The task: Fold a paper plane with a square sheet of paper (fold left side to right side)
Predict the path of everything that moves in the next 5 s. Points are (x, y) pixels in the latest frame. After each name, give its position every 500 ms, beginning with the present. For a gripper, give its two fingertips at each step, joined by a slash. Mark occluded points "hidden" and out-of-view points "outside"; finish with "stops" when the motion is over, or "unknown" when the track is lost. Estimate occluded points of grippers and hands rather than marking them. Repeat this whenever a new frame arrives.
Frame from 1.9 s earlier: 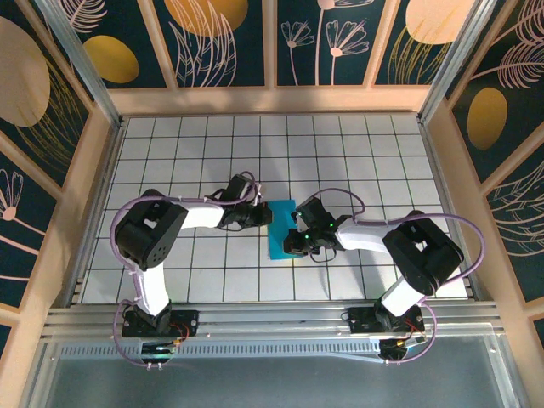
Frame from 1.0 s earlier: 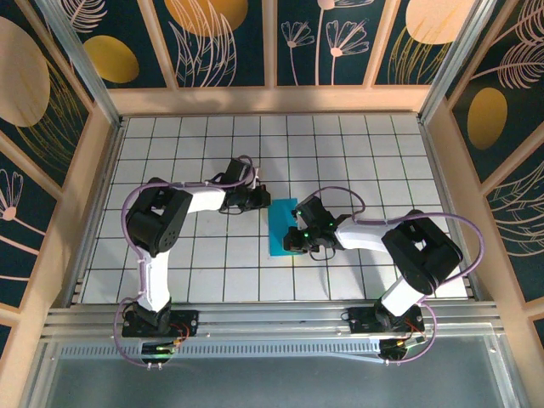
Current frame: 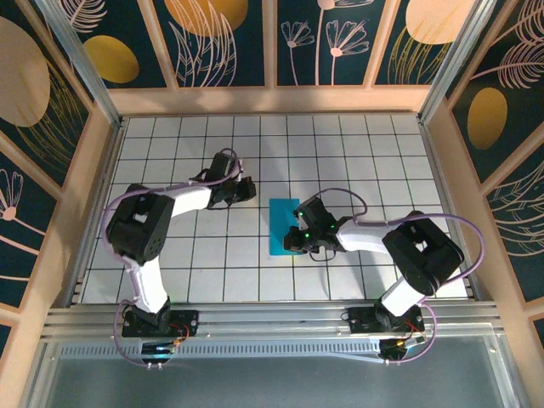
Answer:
robot's left gripper: (254, 192)/(254, 192) (271, 223)/(271, 223) (274, 225)/(274, 225) stops
robot's right gripper: (286, 247)/(286, 247) (286, 247)/(286, 247) (286, 247)/(286, 247) (285, 240)/(292, 242) (303, 251)/(313, 255) (298, 250)/(306, 253) (296, 246)/(302, 249) (298, 235)/(303, 238) (296, 230)/(303, 233) (299, 243)/(306, 247) (294, 245)/(301, 249)

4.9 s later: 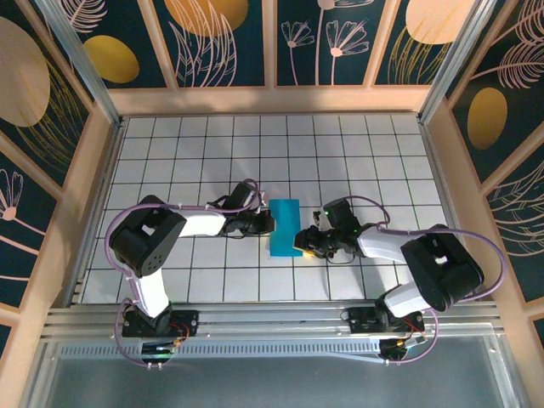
robot's left gripper: (273, 227)/(273, 227) (272, 227)/(273, 227) (272, 227)/(272, 227) (271, 228)/(271, 228) (270, 217)/(279, 219) (293, 244)/(306, 254) (291, 242)/(305, 254) (296, 245)/(296, 245) stops
robot's right gripper: (294, 246)/(301, 249) (293, 238)/(300, 243) (292, 228)/(297, 232) (296, 228)/(296, 229) (296, 226)/(296, 226) (296, 226)/(297, 227) (296, 226)/(297, 227) (296, 224)/(298, 225) (313, 198)/(319, 201) (310, 244)/(310, 245) (300, 250)/(300, 250)

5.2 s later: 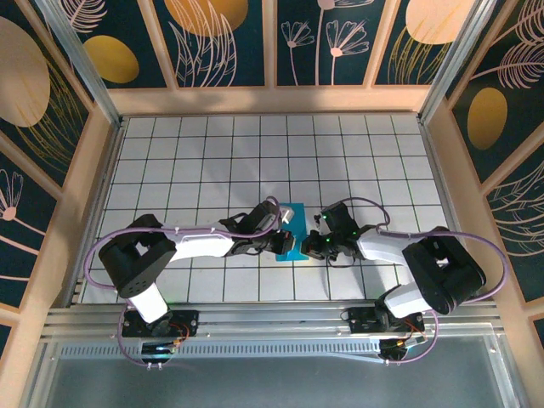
robot's left gripper: (291, 242)/(292, 243) (283, 241)/(283, 241) (282, 237)/(282, 237) (280, 237)/(280, 237) (281, 237)/(281, 237) (280, 237)/(281, 238) (281, 237)/(281, 237) (282, 237)/(282, 237) (282, 236)/(282, 237) (282, 236)/(282, 236) (274, 229)/(281, 231)
robot's right gripper: (301, 252)/(302, 252) (302, 252)/(302, 252) (302, 252)/(302, 252) (302, 252)/(302, 252) (302, 252)/(302, 252) (302, 252)/(302, 252) (299, 239)/(299, 239) (292, 234)/(292, 234) (290, 235)/(291, 236) (294, 238)/(294, 238) (294, 238)/(294, 238)

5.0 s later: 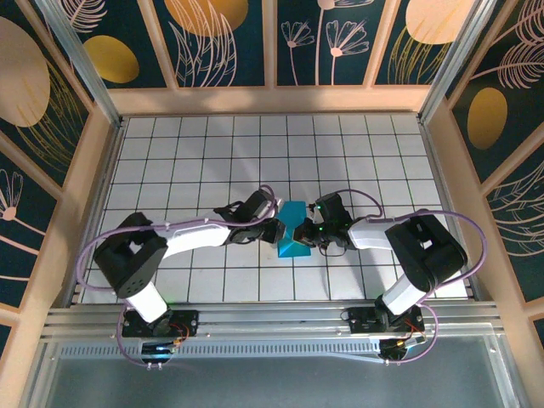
robot's left gripper: (274, 228)/(281, 231) (282, 247)/(284, 247) (285, 252)/(286, 252) (284, 249)/(285, 249) stops
robot's right gripper: (294, 238)/(294, 238) (294, 238)/(294, 238) (293, 239)/(293, 239) (293, 239)/(293, 239) (293, 239)/(293, 239) (293, 239)/(293, 239) (291, 232)/(292, 232) (286, 242)/(286, 242) (286, 243)/(286, 243) (291, 238)/(292, 238) (307, 225)/(307, 225)

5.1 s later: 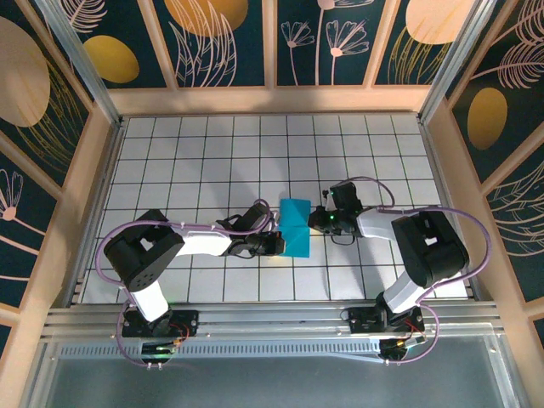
robot's left gripper: (281, 248)/(282, 248) (281, 248)/(282, 248) (284, 246)/(284, 246) (290, 243)/(291, 243) (288, 246)/(288, 246) (282, 252)/(282, 252) (276, 257)/(276, 257) (264, 235)/(273, 234) (268, 223)/(280, 222) (278, 226)/(280, 226) (273, 217)/(274, 217)
robot's right gripper: (309, 223)/(309, 223) (298, 224)/(299, 224) (297, 232)/(297, 232) (296, 232)/(297, 232) (296, 232)/(296, 232) (296, 232)/(296, 232) (295, 231)/(295, 232) (295, 210)/(302, 212) (307, 214)/(324, 221) (308, 215)/(324, 222) (299, 218)/(310, 223)

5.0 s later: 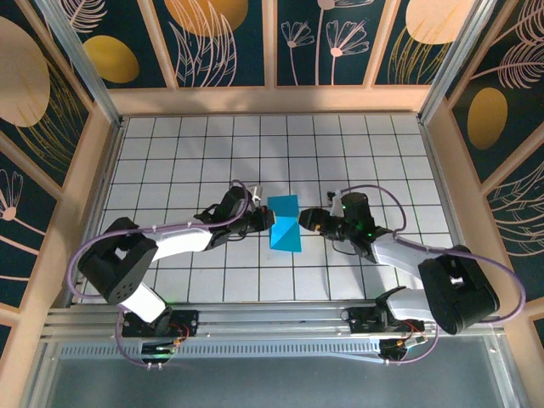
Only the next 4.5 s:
blue folded paper: (285, 224) (275, 222) (274, 222) (273, 223) (272, 224) (278, 211) (296, 164) (291, 166) (287, 167) (284, 172)
robot's left gripper: (273, 217)/(273, 217) (266, 217)/(266, 217) (264, 219)/(264, 219) (263, 219)/(263, 219) (262, 222)/(262, 222) (243, 212)/(259, 206) (236, 188)/(248, 186) (272, 187)/(278, 188) (280, 186)/(283, 187) (278, 187)/(279, 187)
robot's right gripper: (298, 218)/(310, 224) (285, 215)/(294, 220) (281, 215)/(289, 221) (276, 214)/(283, 219) (276, 217)/(279, 219) (279, 205)/(279, 205) (308, 165)/(308, 165) (305, 166)/(305, 166) (298, 169)/(298, 169) (301, 172)/(302, 171)

